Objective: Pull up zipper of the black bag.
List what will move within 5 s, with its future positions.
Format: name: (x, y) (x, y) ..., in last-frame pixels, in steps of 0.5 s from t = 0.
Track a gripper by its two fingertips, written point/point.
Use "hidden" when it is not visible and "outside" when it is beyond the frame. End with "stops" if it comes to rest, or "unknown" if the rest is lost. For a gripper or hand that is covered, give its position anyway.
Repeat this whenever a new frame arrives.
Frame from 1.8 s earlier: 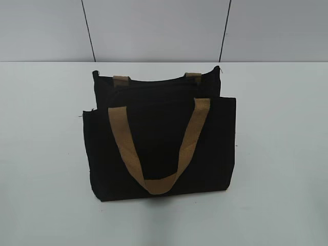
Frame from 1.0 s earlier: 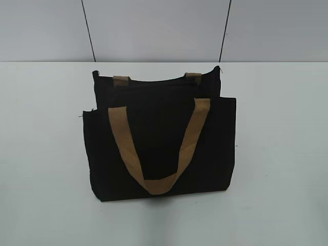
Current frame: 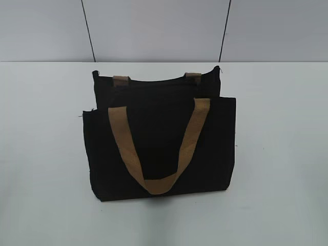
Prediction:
robot's left gripper: outside outside/(10, 133) (58, 126)/(64, 139) (86, 134)/(89, 150) (92, 127)/(95, 144) (97, 136)/(98, 152) (108, 145)/(110, 161) (112, 143)/(114, 151) (108, 137)/(108, 138) (94, 117)/(94, 118) (90, 115)/(90, 117)
robot's right gripper: outside outside outside outside outside outside outside outside outside (281, 9)/(297, 0) (125, 53)/(145, 46)

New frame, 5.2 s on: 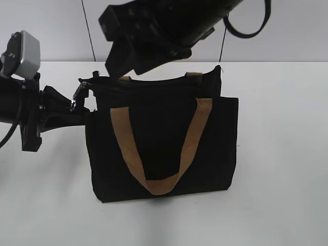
robot's left gripper: (90, 115)/(90, 117) (76, 94)/(76, 96) (62, 81)/(63, 83) (57, 69)/(57, 71) (55, 67)/(56, 69) (55, 67)/(55, 68) (55, 67)/(55, 68) (50, 89)/(50, 91) (37, 109)/(37, 111) (39, 109)/(40, 111) (35, 100)/(42, 114)
robot's right gripper: (109, 72)/(130, 69) (84, 60)/(108, 62) (72, 60)/(97, 64) (75, 83)/(97, 82) (67, 105)/(88, 101) (67, 97)/(87, 93) (76, 104)/(84, 102) (103, 101)/(105, 100) (161, 91)/(161, 91) (224, 83)/(224, 83) (233, 65)/(245, 60)

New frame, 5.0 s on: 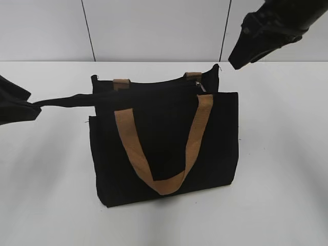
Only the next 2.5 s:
robot's left gripper: (35, 100)/(42, 114) outside/(14, 108) outside outside outside outside
robot's right gripper: (233, 65)/(245, 60) (310, 40)/outside outside outside outside outside

